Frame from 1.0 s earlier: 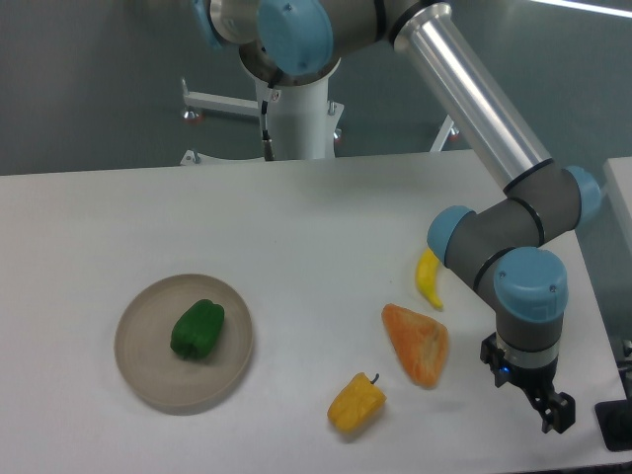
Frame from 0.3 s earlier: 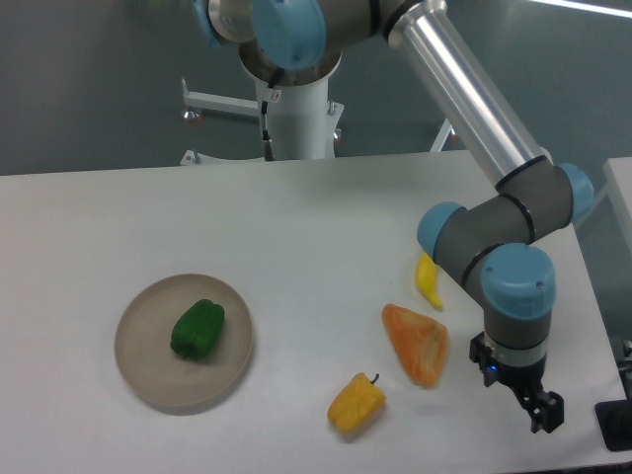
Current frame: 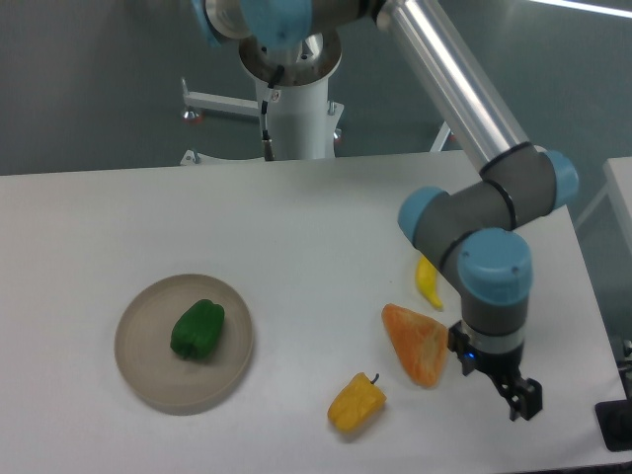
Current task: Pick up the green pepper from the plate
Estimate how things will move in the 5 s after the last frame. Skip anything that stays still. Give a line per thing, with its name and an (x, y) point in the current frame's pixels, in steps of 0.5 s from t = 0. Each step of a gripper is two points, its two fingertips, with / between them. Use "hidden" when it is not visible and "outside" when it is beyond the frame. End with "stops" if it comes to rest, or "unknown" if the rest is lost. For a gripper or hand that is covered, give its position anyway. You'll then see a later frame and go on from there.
green bell pepper: (197, 330) (197, 330) (197, 330) (197, 330) (197, 330) (197, 330) (197, 330) (197, 330) (196, 333) (210, 331) (286, 310)
gripper: (519, 417)/(473, 374) (427, 371)/(378, 338) (318, 330)/(264, 309) (257, 324)/(206, 304) (235, 321)/(187, 298) (225, 325)/(181, 299) (223, 326)/(179, 300) (222, 331)/(178, 305) (208, 329)/(191, 319) (219, 332)/(201, 322) (309, 307)/(291, 296)

